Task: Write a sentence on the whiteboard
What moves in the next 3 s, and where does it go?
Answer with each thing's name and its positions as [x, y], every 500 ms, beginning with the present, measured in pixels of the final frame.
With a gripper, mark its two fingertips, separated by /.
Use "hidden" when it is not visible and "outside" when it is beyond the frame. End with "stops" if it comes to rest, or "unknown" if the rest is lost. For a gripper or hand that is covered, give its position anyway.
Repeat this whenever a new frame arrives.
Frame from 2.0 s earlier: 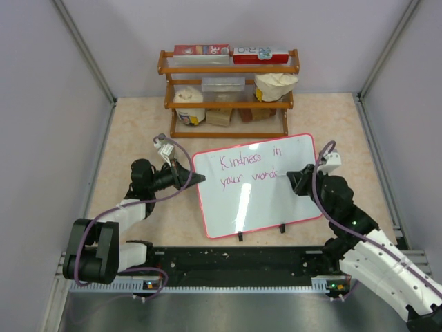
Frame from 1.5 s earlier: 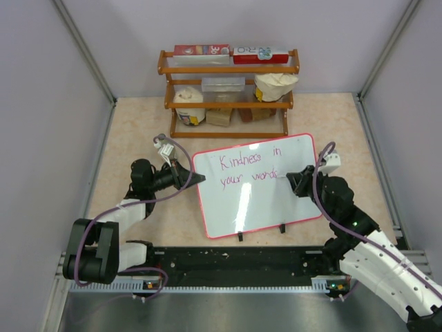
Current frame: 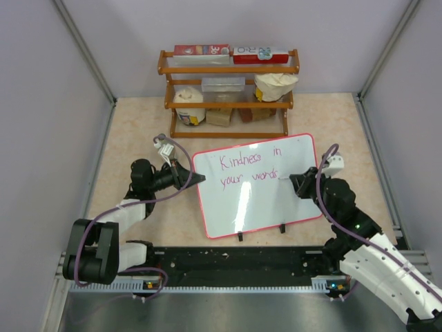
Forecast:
white and magenta marker: [301, 177] [292, 185] [283, 194] [279, 210] [277, 227] [264, 246] [262, 248]
robot's left gripper: [203, 177]/[204, 177] [202, 176]/[204, 177] [189, 169]/[201, 173] [174, 165]/[190, 167] [171, 164]/[189, 166] [171, 162]/[189, 163] [169, 161]/[187, 160]
robot's right gripper: [292, 175]/[294, 175] [286, 181]/[288, 181] [278, 192]/[279, 192] [274, 211]/[276, 211] [272, 227]/[277, 231] [274, 215]/[287, 223] [279, 194]/[300, 197]

